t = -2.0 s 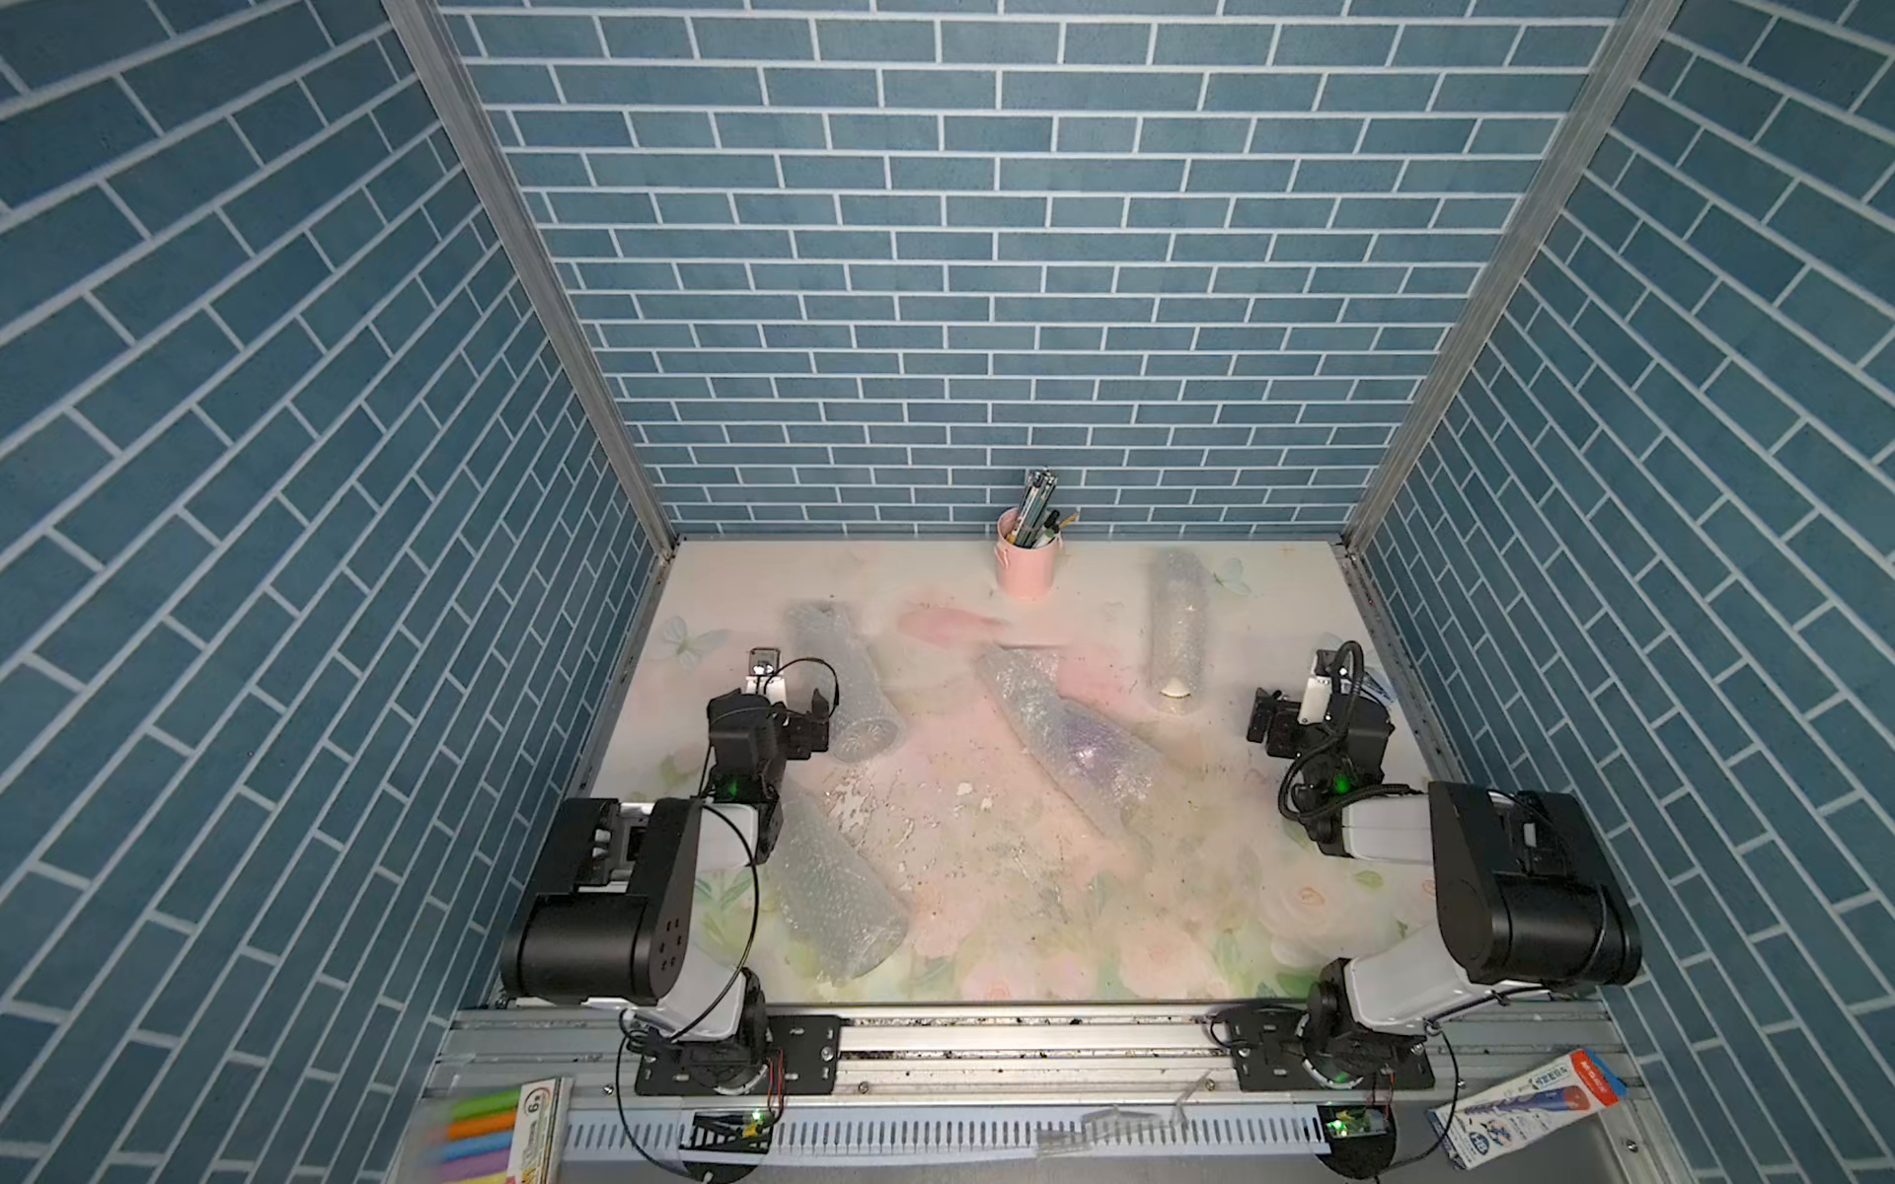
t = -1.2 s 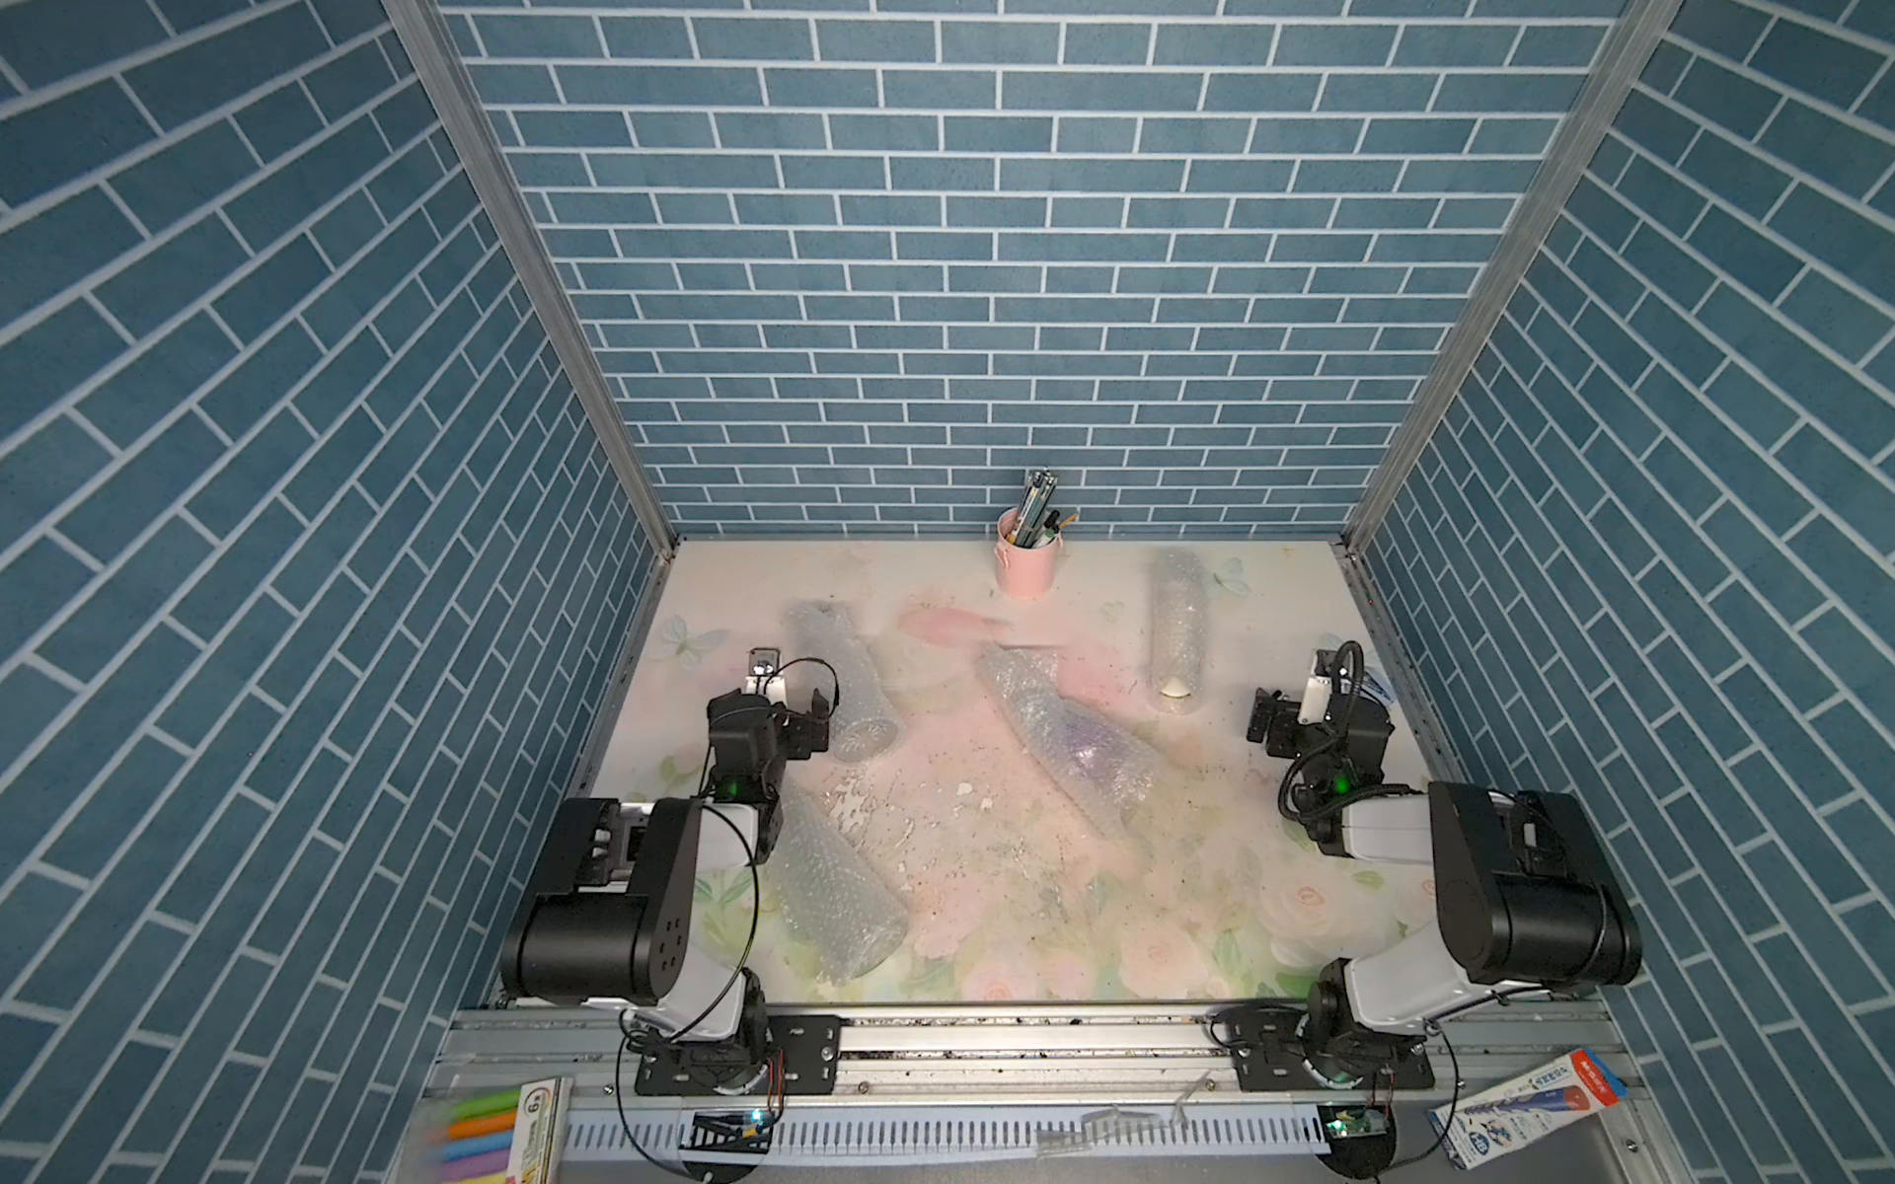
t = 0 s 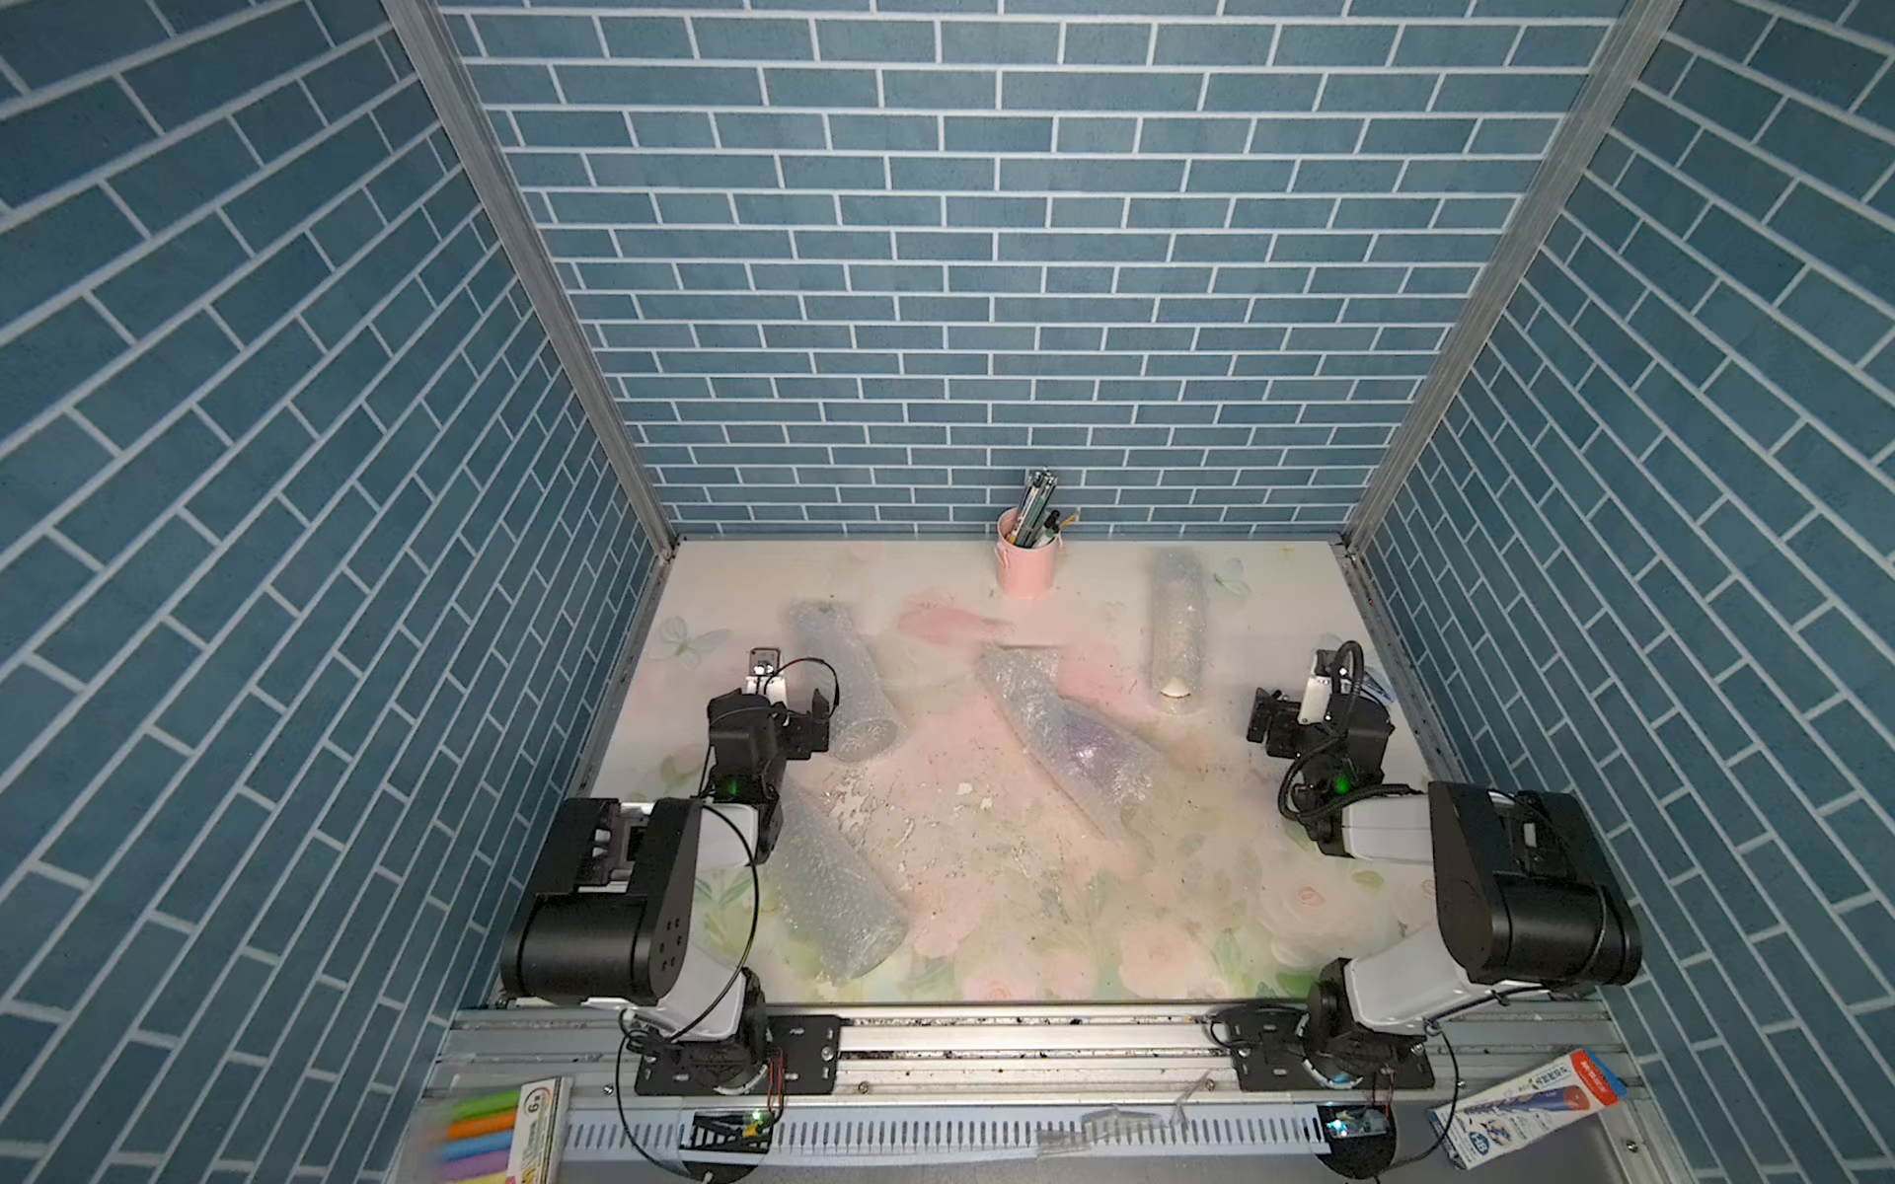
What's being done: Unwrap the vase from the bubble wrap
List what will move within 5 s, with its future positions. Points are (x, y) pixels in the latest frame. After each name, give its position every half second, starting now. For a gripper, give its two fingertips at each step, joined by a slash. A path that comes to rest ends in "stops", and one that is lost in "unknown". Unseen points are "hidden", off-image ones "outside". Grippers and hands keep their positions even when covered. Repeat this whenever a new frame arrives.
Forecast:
left gripper: (826, 707)/(826, 743) (826, 707)/(826, 743) (826, 704)/(826, 740) (823, 699)/(823, 737) (820, 681)/(820, 725) (823, 628)/(823, 672) (873, 616)/(873, 663) (897, 610)/(894, 660) (906, 619)/(900, 669) (917, 625)/(911, 676) (928, 632)/(922, 682)
right gripper: (1255, 699)/(1250, 740) (1255, 699)/(1250, 740) (1255, 702)/(1250, 743) (1264, 693)/(1255, 737) (1276, 696)/(1264, 737) (1282, 699)/(1273, 740) (1288, 693)/(1276, 734) (1279, 642)/(1267, 693) (1119, 633)/(1125, 681) (1072, 655)/(1083, 701) (1025, 676)/(1042, 721)

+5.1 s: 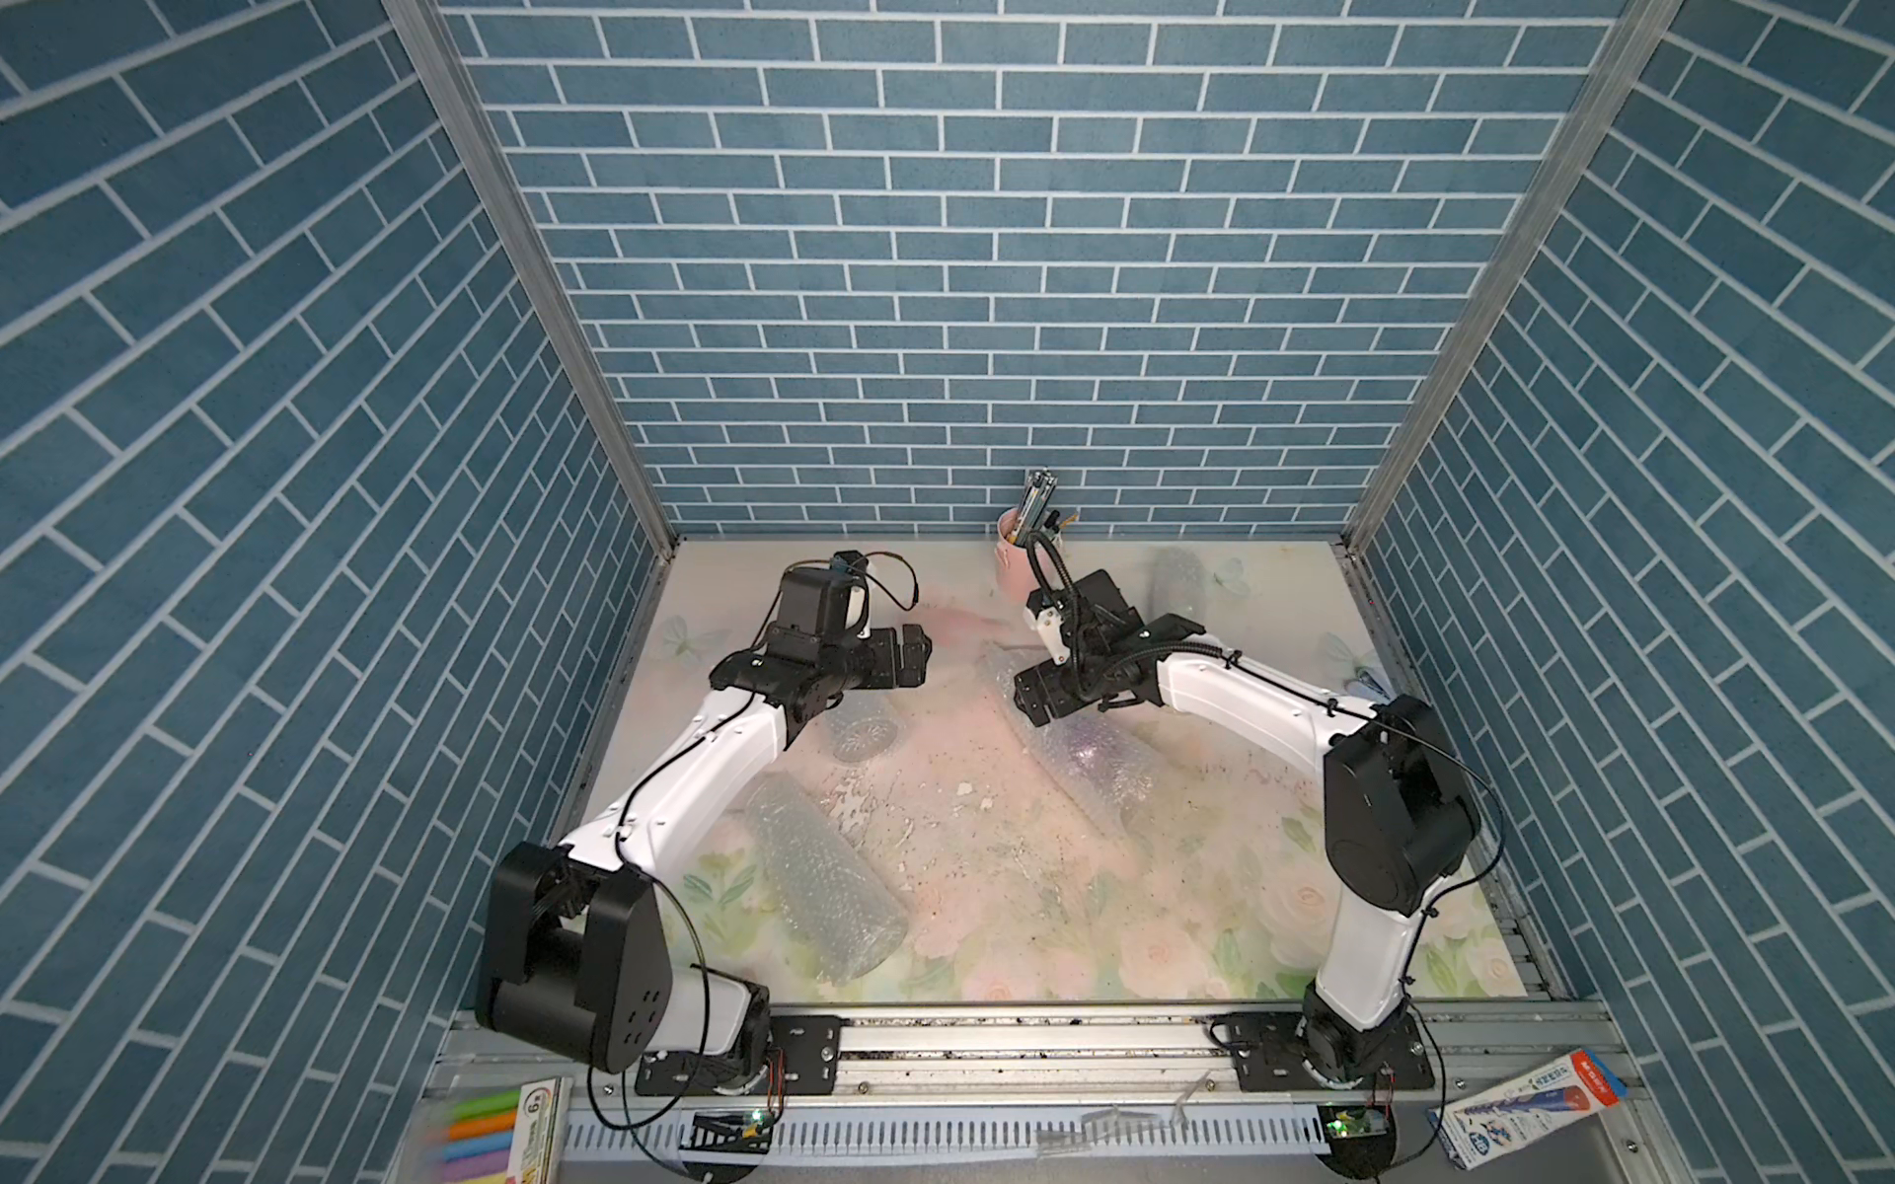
left gripper: (930, 633)/(924, 684) (934, 636)/(928, 688) (933, 637)/(927, 690) (935, 641)/(929, 691) (941, 645)/(935, 698) (937, 641)/(931, 694) (942, 642)/(934, 696) (961, 659)/(950, 712) (1009, 701)/(991, 750) (1077, 771)/(1046, 814) (1118, 835)/(1080, 870)
right gripper: (1016, 681)/(1033, 725) (1009, 672)/(1029, 717) (1001, 675)/(1023, 719) (991, 680)/(1014, 720) (989, 687)/(1012, 723) (1006, 691)/(1023, 727) (1023, 693)/(1029, 730) (1046, 667)/(1041, 707) (1101, 641)/(1093, 685) (1175, 678)/(1165, 721) (1210, 710)/(1199, 751)

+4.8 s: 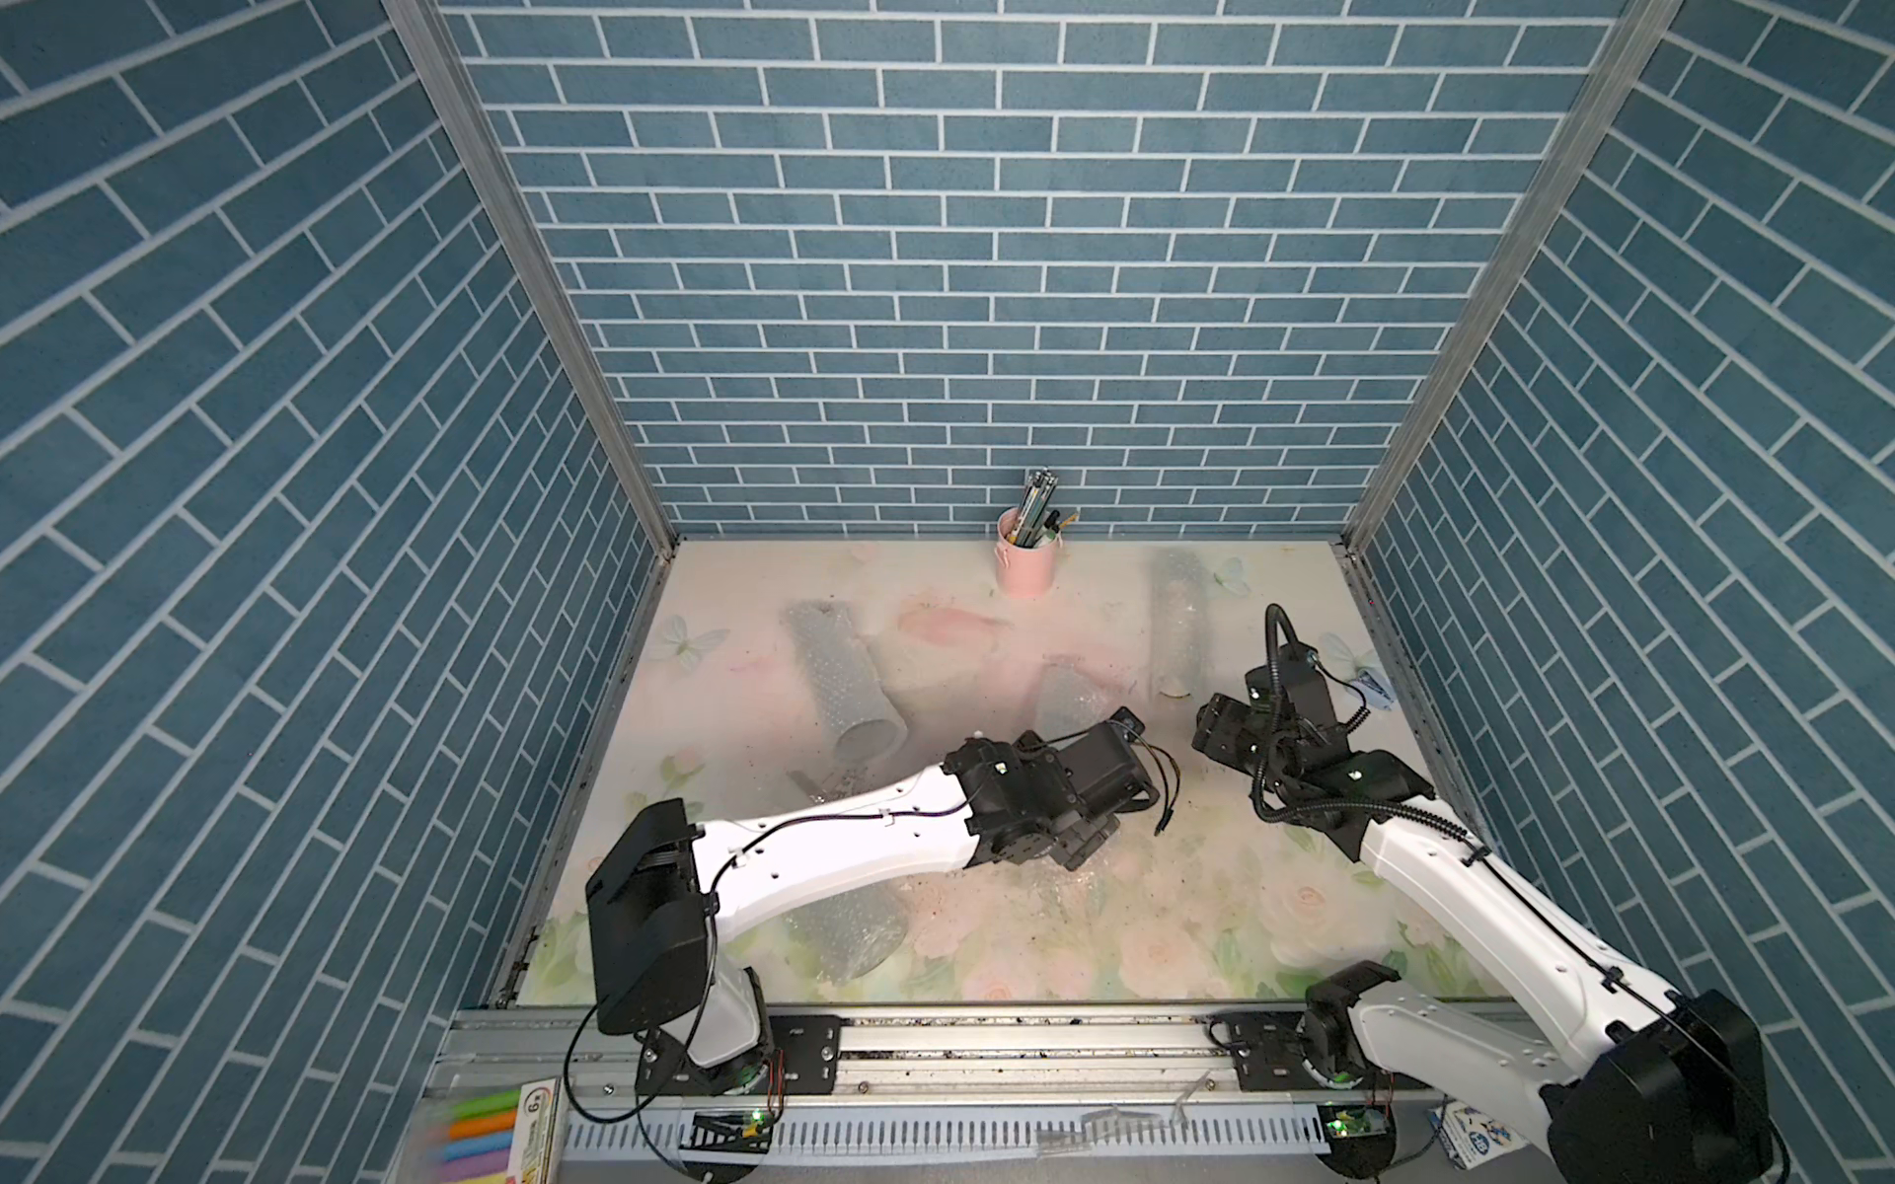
left gripper: (1116, 832)/(1078, 867) (1121, 841)/(1084, 874) (1095, 818)/(1067, 854) (1043, 787)/(1022, 832) (1066, 799)/(1042, 844) (1116, 828)/(1087, 864) (1074, 822)/(1052, 859) (1019, 811)/(1006, 849) (975, 797)/(968, 837) (982, 770)/(972, 818) (1051, 734)/(1033, 781)
right gripper: (1205, 704)/(1193, 746) (1218, 718)/(1207, 759) (1217, 724)/(1205, 768) (1178, 721)/(1169, 766) (1170, 731)/(1161, 776) (1209, 736)/(1197, 778) (1197, 733)/(1186, 776) (1177, 729)/(1167, 772) (1162, 725)/(1153, 769) (1168, 722)/(1159, 766) (1196, 713)/(1187, 755)

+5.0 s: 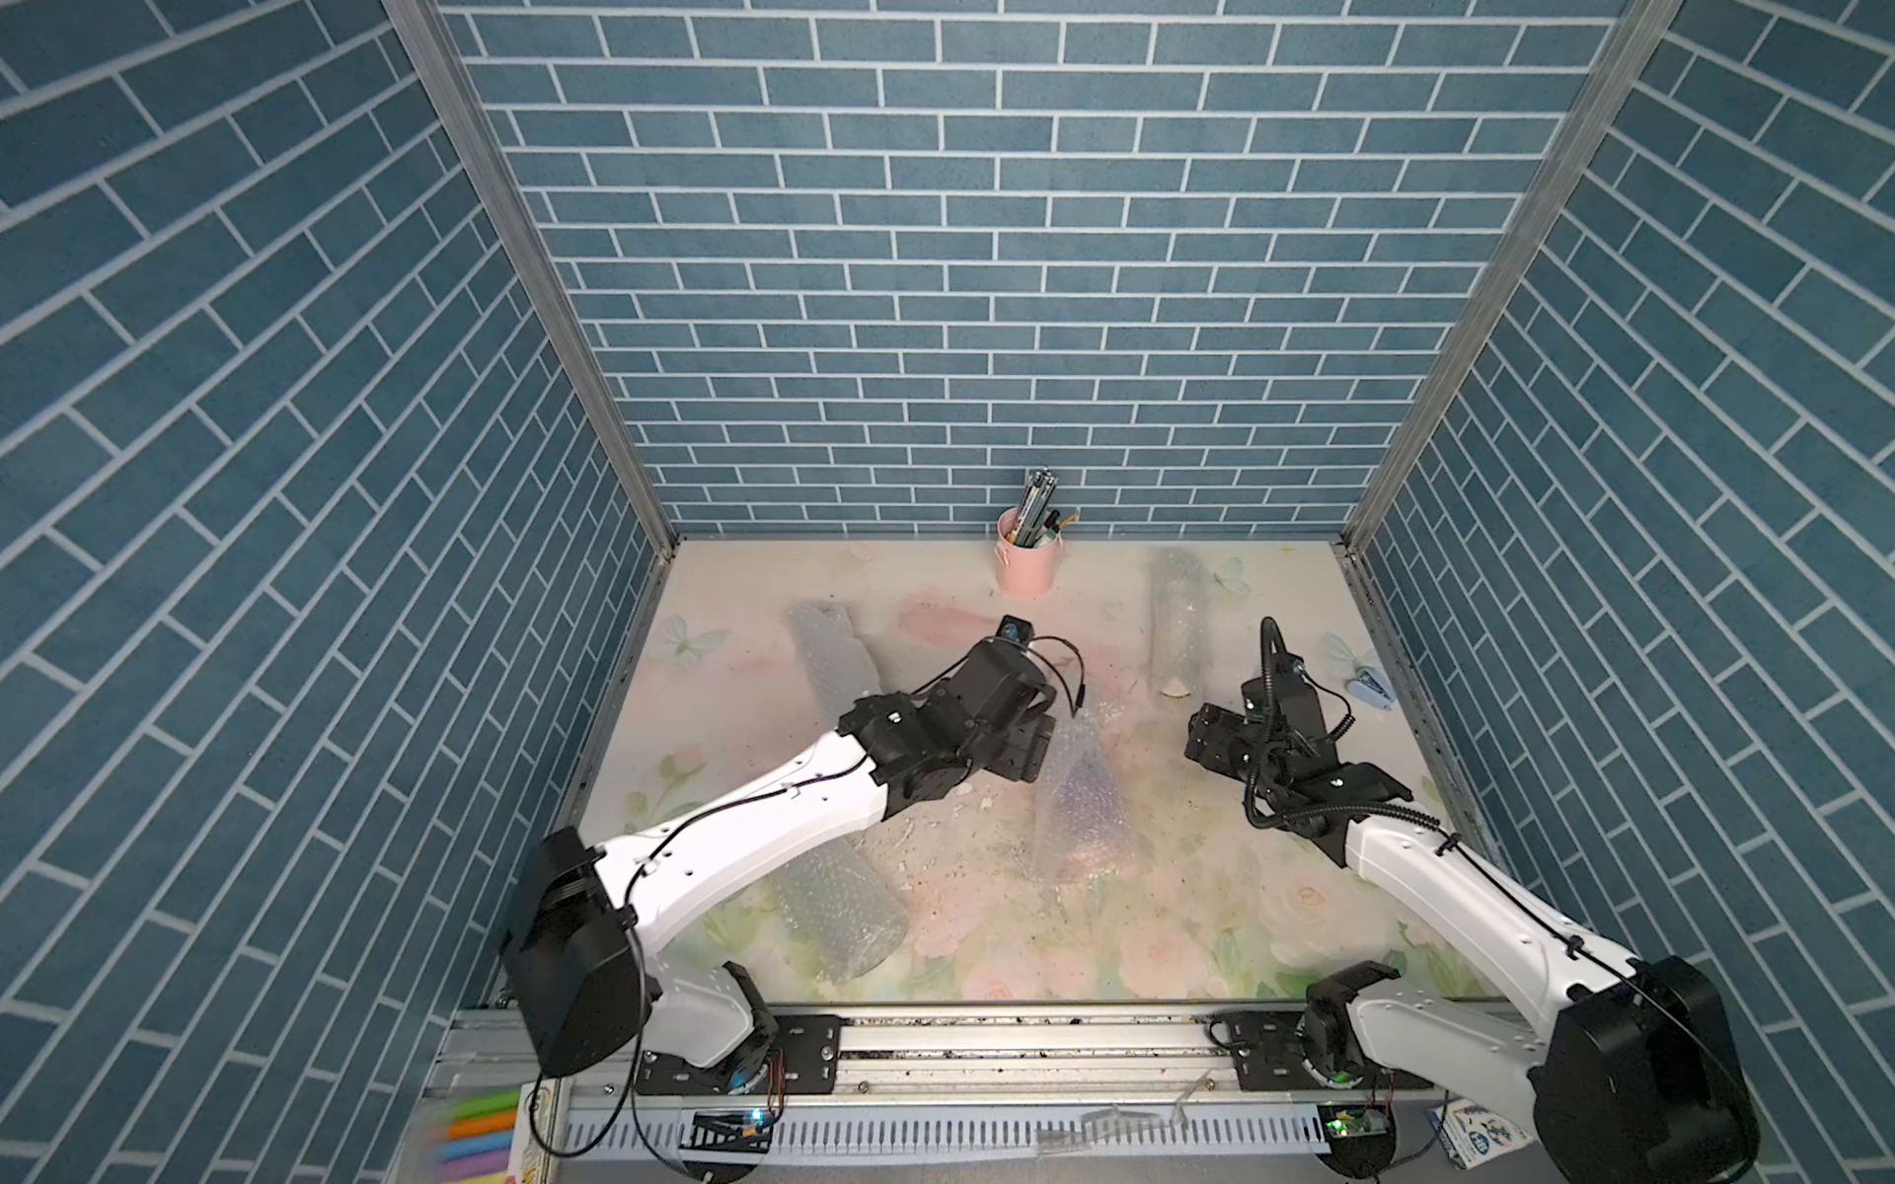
purple and blue glass vase: (1081, 778) (1087, 781) (1087, 781) (1057, 780) (1036, 778) (1027, 776) (1022, 776) (1024, 776) (1029, 776) (1047, 777) (1079, 777)
clear bubble wrap sheet: (1081, 778) (1087, 781) (1087, 781) (1057, 781) (1034, 781) (1023, 781) (1016, 781) (1016, 781) (1021, 781) (1036, 783) (1052, 784)
left gripper: (1051, 734)/(1033, 781) (1137, 743)/(1107, 781) (1125, 731)/(1099, 767) (1070, 724)/(1052, 765) (1029, 721)/(1017, 766) (1009, 725)/(998, 772) (999, 729)/(988, 776) (1002, 730)/(992, 778) (1008, 723)/(999, 772) (982, 712)/(976, 765) (922, 725)/(922, 781)
right gripper: (1196, 713)/(1187, 755) (1223, 719)/(1211, 758) (1214, 722)/(1208, 761) (1166, 728)/(1166, 766) (1123, 728)/(1129, 765) (1089, 719)/(1101, 755) (1068, 713)/(1083, 749) (1065, 713)/(1082, 751) (1059, 702)/(1074, 741) (1033, 680)/(1036, 719) (983, 671)/(975, 709)

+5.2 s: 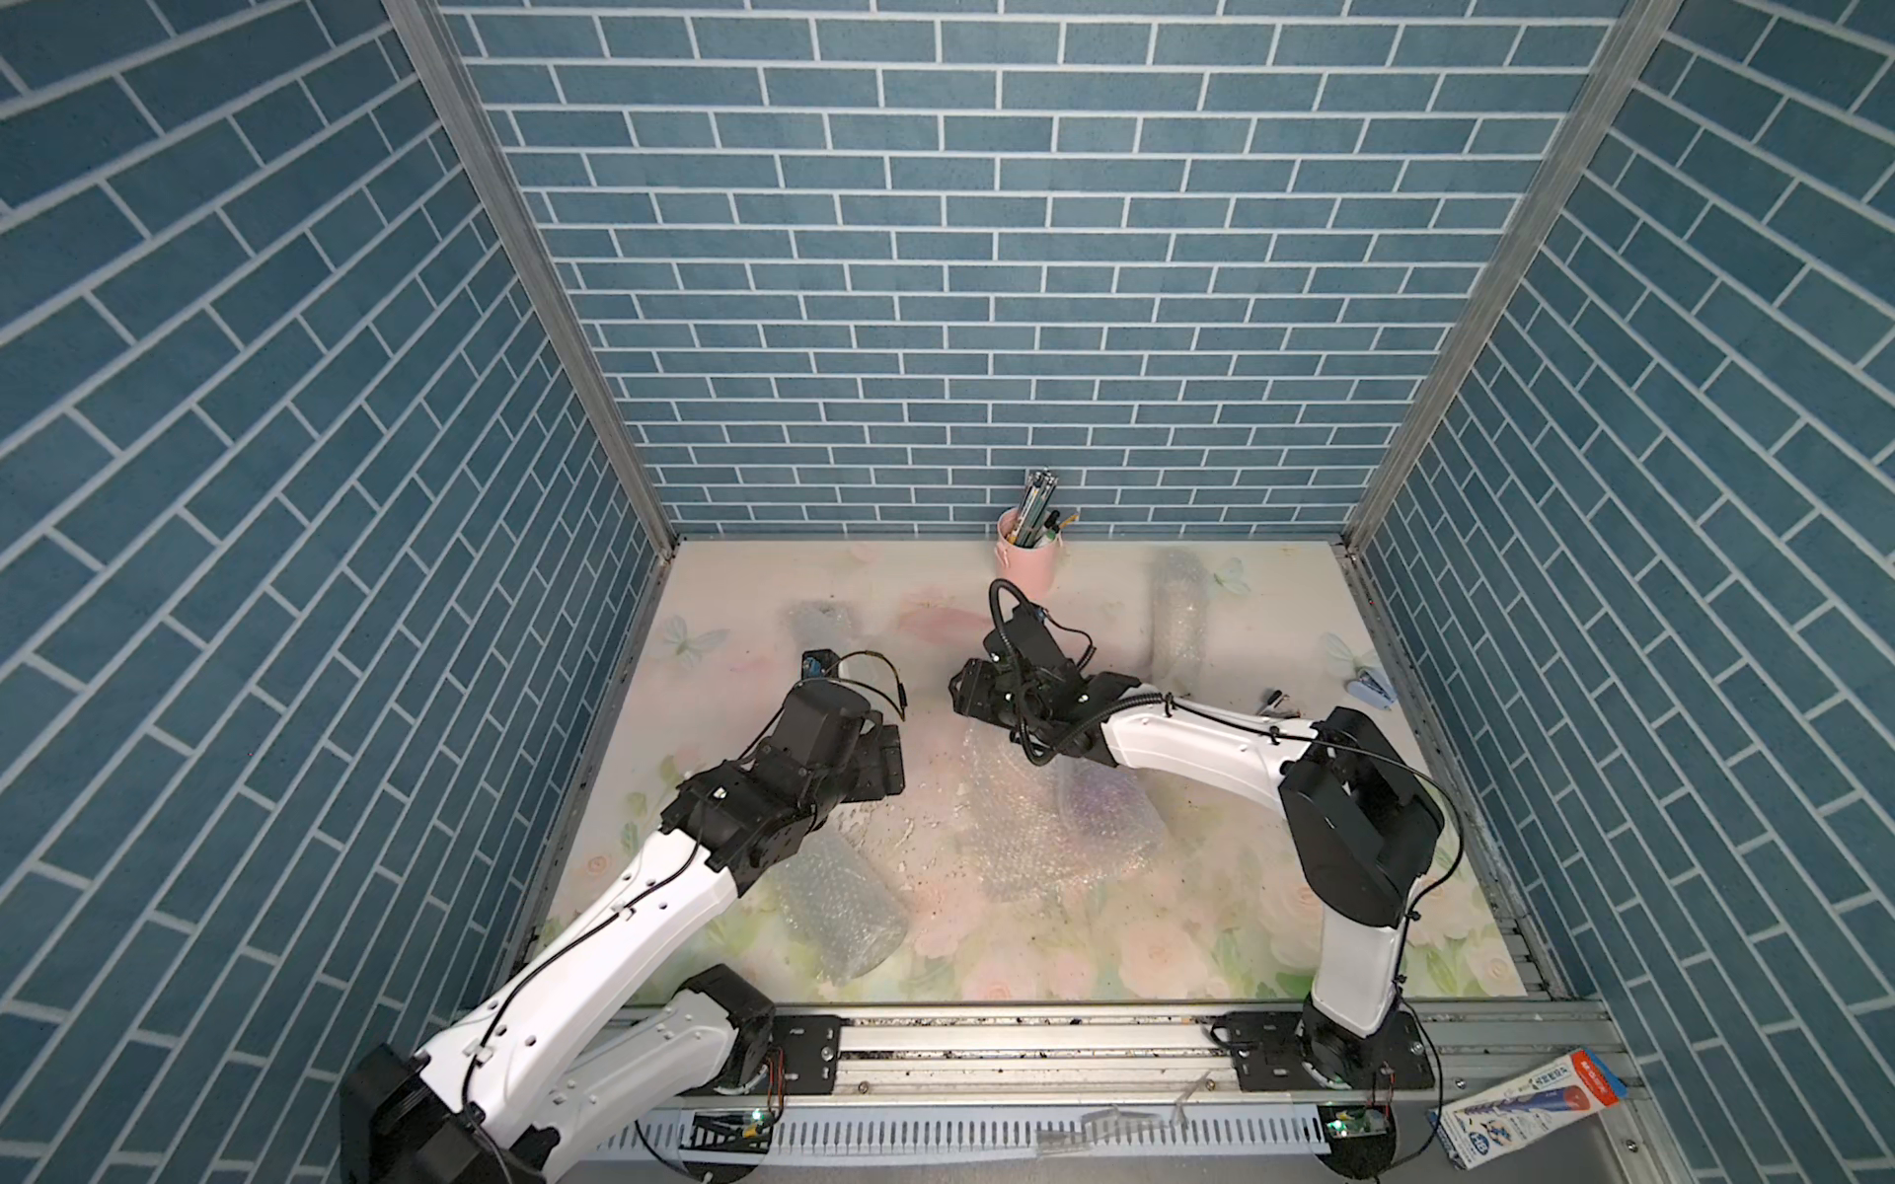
purple and blue glass vase: (1093, 776) (1093, 776) (1093, 776) (1094, 776) (1110, 775) (1144, 773) stops
left gripper: (900, 737)/(903, 793) (927, 752)/(924, 808) (974, 776)/(965, 832) (997, 776)/(989, 826) (994, 776)/(987, 828) (989, 774)/(980, 825) (991, 768)/(982, 819) (989, 752)/(980, 804) (976, 702)/(960, 761) (977, 708)/(956, 765) (983, 723)/(959, 780)
right gripper: (959, 672)/(953, 710) (1024, 642)/(1019, 690) (1048, 642)/(1048, 693) (1059, 691)/(1065, 739) (1080, 732)/(1087, 779) (1132, 722)/(1133, 770) (1107, 722)/(1116, 771) (1088, 718)/(1103, 767) (1090, 700)/(1108, 746) stops

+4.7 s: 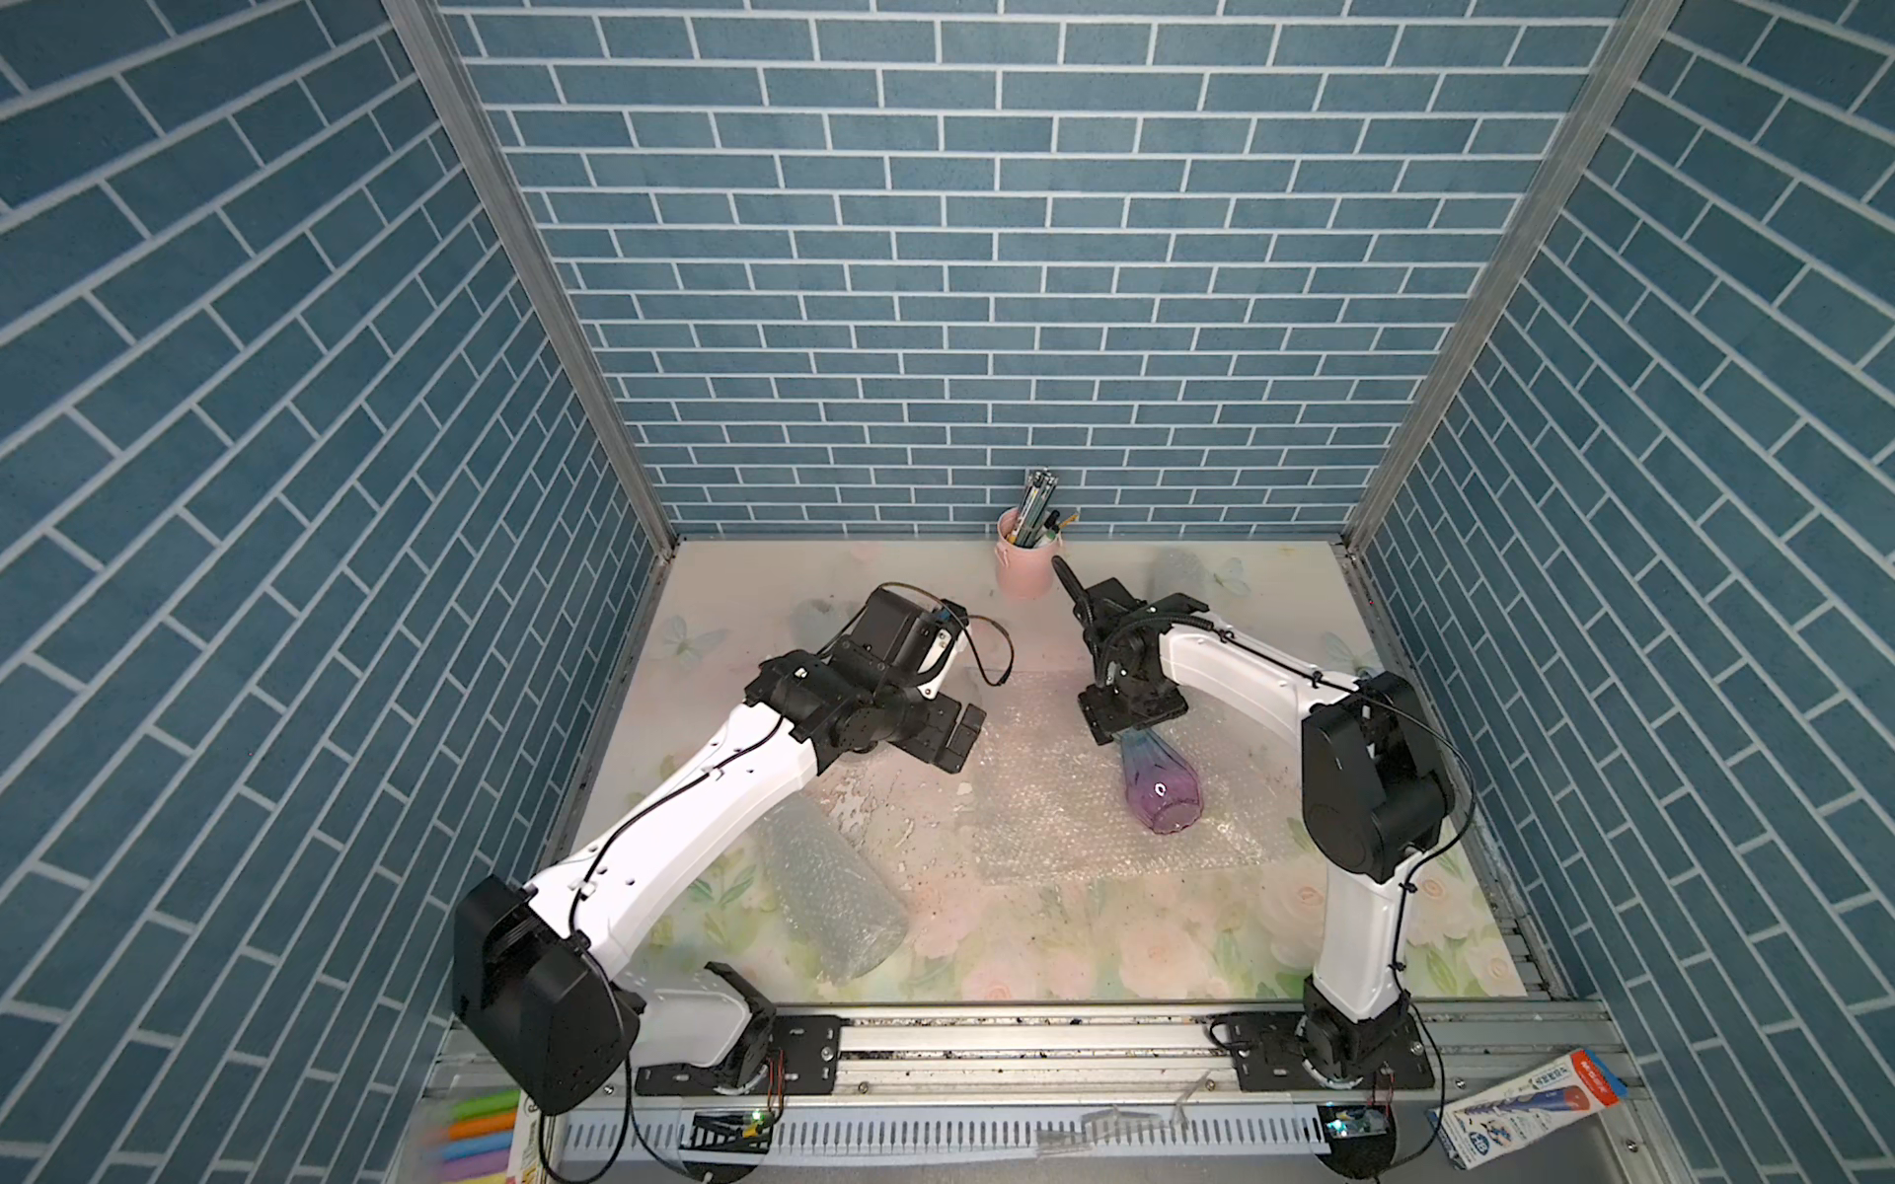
purple and blue glass vase: (1155, 773) (1155, 773) (1158, 775) (1161, 777) (1164, 778) (1166, 771) (1165, 762) (1166, 735) (1185, 684) (1223, 634) (1215, 590)
right gripper: (1084, 704)/(1107, 743) (1087, 704)/(1110, 740) (1094, 704)/(1115, 740) (1100, 704)/(1120, 740) (1107, 704)/(1125, 740) (1130, 714)/(1147, 757) (1143, 717)/(1162, 764) (1148, 694)/(1168, 743) (1171, 643)/(1188, 691) (1211, 585)/(1219, 629) (1207, 537)/(1208, 578)

